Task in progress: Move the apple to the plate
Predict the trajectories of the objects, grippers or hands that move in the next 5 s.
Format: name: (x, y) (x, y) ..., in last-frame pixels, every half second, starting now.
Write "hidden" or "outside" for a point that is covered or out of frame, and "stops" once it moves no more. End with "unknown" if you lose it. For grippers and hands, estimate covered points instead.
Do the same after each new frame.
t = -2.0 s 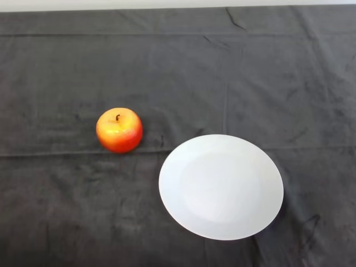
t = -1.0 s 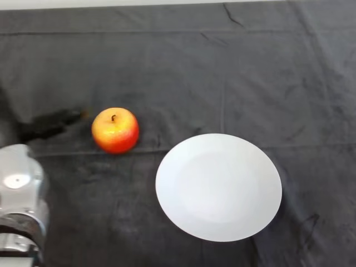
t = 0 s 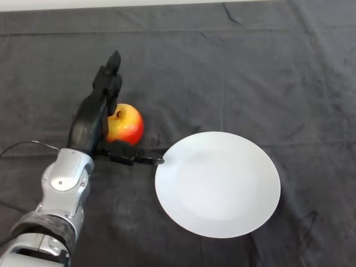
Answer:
red and yellow apple: (120, 126) (118, 123) (122, 123) (124, 124) (128, 125) (139, 134) (132, 131) (118, 107) (144, 91) (194, 110) (214, 141)
robot's left hand: (140, 112) (136, 110) (119, 104) (121, 108) (130, 130) (143, 140) (138, 141) (126, 124) (150, 104) (198, 123) (213, 154)

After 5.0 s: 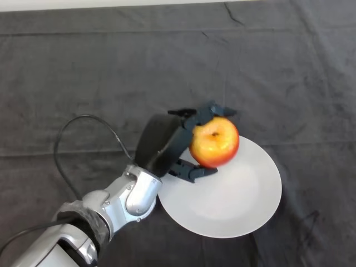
red and yellow apple: (214, 141) (219, 151) (230, 137) (236, 160) (231, 177) (231, 157) (244, 154) (234, 155) (240, 175) (233, 164) (234, 166)
robot's left hand: (213, 154) (214, 164) (218, 137) (209, 128) (172, 111) (124, 93) (68, 87) (3, 101) outside outside outside

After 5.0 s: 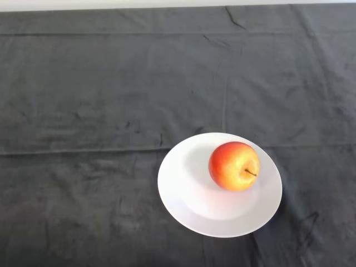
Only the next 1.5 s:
red and yellow apple: (234, 166) (238, 175) (234, 163) (244, 173)

